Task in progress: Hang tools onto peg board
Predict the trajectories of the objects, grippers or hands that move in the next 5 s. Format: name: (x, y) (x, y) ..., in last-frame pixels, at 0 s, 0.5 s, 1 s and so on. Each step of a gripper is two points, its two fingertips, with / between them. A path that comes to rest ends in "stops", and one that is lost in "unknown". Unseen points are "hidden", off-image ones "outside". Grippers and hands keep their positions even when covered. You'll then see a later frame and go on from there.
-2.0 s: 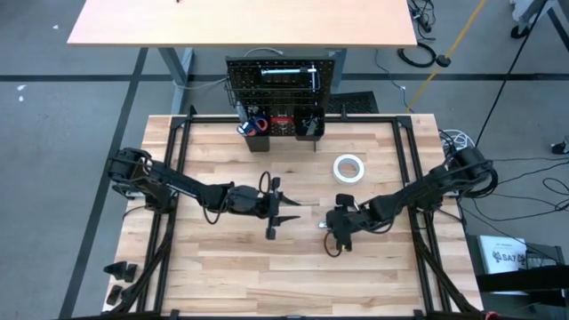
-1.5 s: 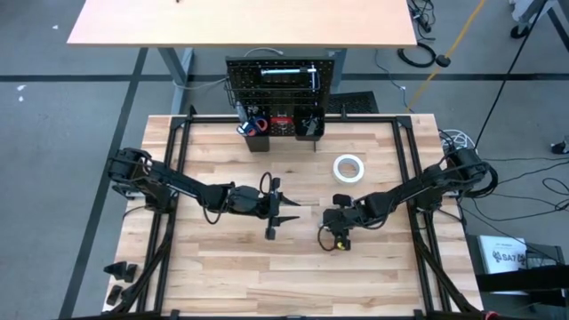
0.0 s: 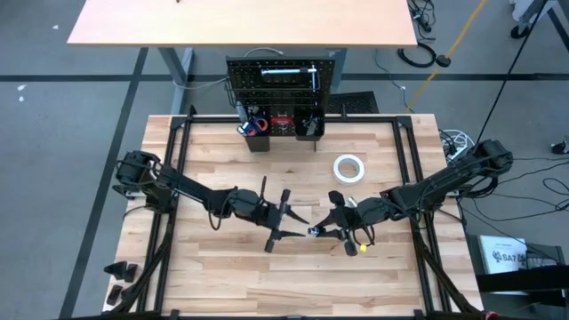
short chrome socket: (314, 231) (313, 230) (312, 228) (314, 228) (315, 214) (317, 182) (313, 146) (309, 125) (308, 125) hidden (304, 131)
robot's left gripper: (309, 224)/(305, 235) (315, 227)/(311, 238) (317, 228)/(314, 239) (317, 229)/(316, 233) (317, 225)/(316, 229) (317, 187)/(318, 191) (316, 132)/(317, 135) (310, 121)/(311, 124) (309, 118)/(313, 127) (309, 122)/(314, 133) (315, 172)/(317, 184)
robot's right gripper: (316, 234)/(315, 229) (315, 233)/(313, 228) (314, 232)/(313, 226) (314, 231)/(313, 225) (324, 229)/(322, 219) (333, 217)/(333, 208) (334, 217)/(334, 208) (334, 215)/(334, 205) (334, 215)/(334, 205) (337, 215)/(338, 206) (344, 215)/(347, 207)

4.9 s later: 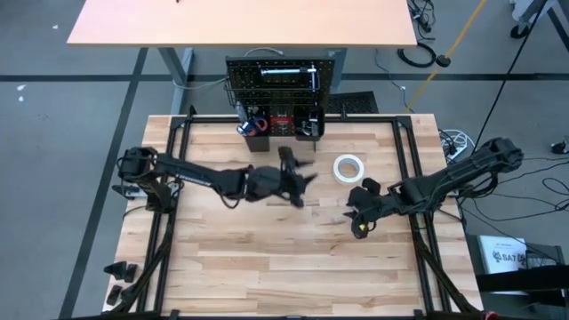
long chrome socket: hidden hidden hidden hidden hidden hidden hidden (313, 237) (313, 238) (314, 235) (317, 211)
robot's left gripper: (314, 159)/(317, 170) (311, 189)/(311, 202) (302, 184)/(303, 197) (302, 184)/(303, 197) (304, 200)/(302, 213) (305, 228)/(300, 238) (308, 232)/(303, 243) (317, 236)/(311, 246) (317, 237)/(313, 244) (317, 235)/(315, 238) (315, 217)/(314, 220)
robot's right gripper: (344, 214)/(347, 206) (353, 212)/(357, 205) (354, 207)/(361, 199) (355, 210)/(358, 205) (347, 209)/(349, 205) (325, 230)/(324, 226) (317, 243)/(316, 239) (316, 242)/(315, 237) (316, 242)/(315, 237) (316, 242)/(314, 235) (329, 230)/(329, 213)

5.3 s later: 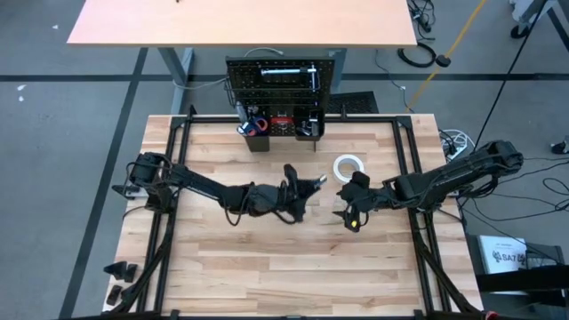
long chrome socket: (320, 181) (316, 136) (313, 122) (309, 123) (309, 122) stops
small metal pin: (340, 204) (340, 204) (340, 204) (340, 204) (340, 204) (340, 204) (340, 204) hidden hidden (325, 205) (324, 203)
robot's left gripper: (319, 185)/(319, 188) (317, 139)/(318, 141) (312, 122)/(313, 125) (312, 117)/(316, 126) (310, 122)/(314, 131) (320, 188)/(319, 199) (308, 196)/(306, 208) (299, 187)/(299, 199) (299, 187)/(299, 199) (299, 207)/(296, 219) (310, 194)/(311, 202)
robot's right gripper: (333, 213)/(336, 195) (339, 211)/(343, 195) (338, 209)/(343, 192) (338, 209)/(343, 192) (338, 209)/(343, 192) (347, 213)/(354, 198) (342, 212)/(349, 197) (342, 209)/(347, 199) (345, 209)/(345, 209) (333, 207)/(333, 207) (327, 200)/(327, 200)

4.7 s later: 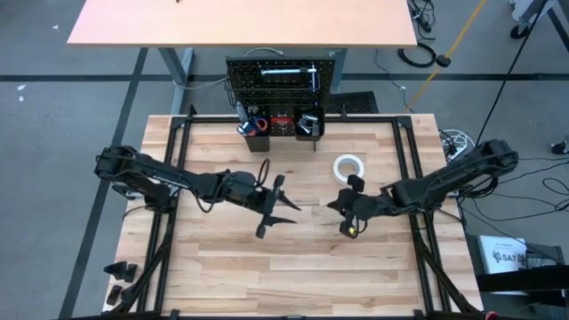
small metal pin: (325, 205) (323, 201) (323, 199) (324, 197) (325, 196) (324, 196) (324, 196) (323, 194) (318, 183) (307, 153) (301, 129)
robot's left gripper: (300, 211)/(296, 222) (309, 189)/(312, 194) (318, 195)/(321, 199) (318, 194)/(322, 199) (321, 195)/(325, 200) (321, 195)/(325, 200) (322, 197)/(323, 198) (323, 198)/(323, 198) (322, 190)/(322, 190) (306, 158)/(306, 158) (299, 123)/(299, 123)
robot's right gripper: (329, 206)/(329, 206) (327, 200)/(327, 200) (329, 197)/(329, 197) (329, 196)/(329, 196) (328, 194)/(328, 194) (328, 195)/(328, 195) (327, 195)/(327, 195) (328, 196)/(328, 196) (341, 194)/(343, 190) stops

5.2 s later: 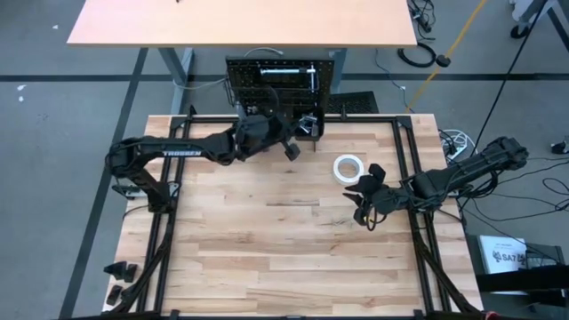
thin metal pin: (340, 222) (340, 222) (340, 222) (340, 222) (340, 222) (340, 222) hidden hidden hidden (331, 221) (320, 226)
robot's left gripper: (301, 122)/(301, 122) (309, 127)/(309, 127) (305, 123)/(307, 126) (304, 122)/(309, 129) (311, 165)/(314, 175) (305, 199)/(306, 209) (305, 202)/(306, 211) (305, 202)/(306, 211) (306, 205)/(306, 215) (306, 208)/(306, 217) (308, 225)/(306, 235)
robot's right gripper: (344, 194)/(345, 189) (344, 193)/(345, 188) (343, 193)/(345, 188) (344, 193)/(346, 189) (342, 211)/(344, 207) (346, 223)/(346, 219) (346, 222)/(346, 218) (344, 219)/(344, 218) (340, 219)/(340, 218) (336, 219)/(336, 219) (324, 226)/(324, 226)

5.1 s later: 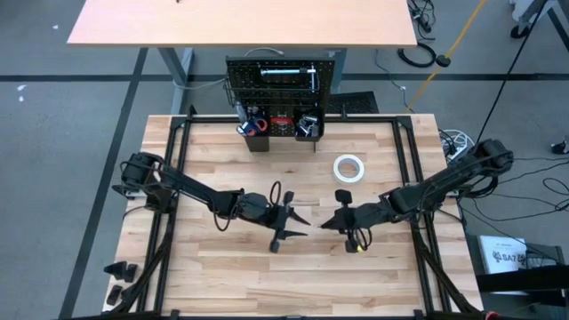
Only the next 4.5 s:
thin metal pin: (317, 227) (313, 226) (311, 222) (310, 218) (310, 205) (309, 193) (310, 171) (310, 146) (310, 126) (310, 128)
robot's left gripper: (310, 225)/(307, 235) (314, 219)/(312, 228) (315, 216)/(314, 226) (315, 216)/(314, 219) (314, 218)/(314, 218) (310, 203)/(310, 203) (315, 154)/(315, 154) (309, 122)/(309, 122) stops
robot's right gripper: (323, 227)/(323, 226) (318, 226)/(318, 226) (314, 221)/(314, 221) (314, 220)/(314, 220) (314, 218)/(314, 214) (332, 193)/(335, 184) (340, 190)/(343, 182) stops

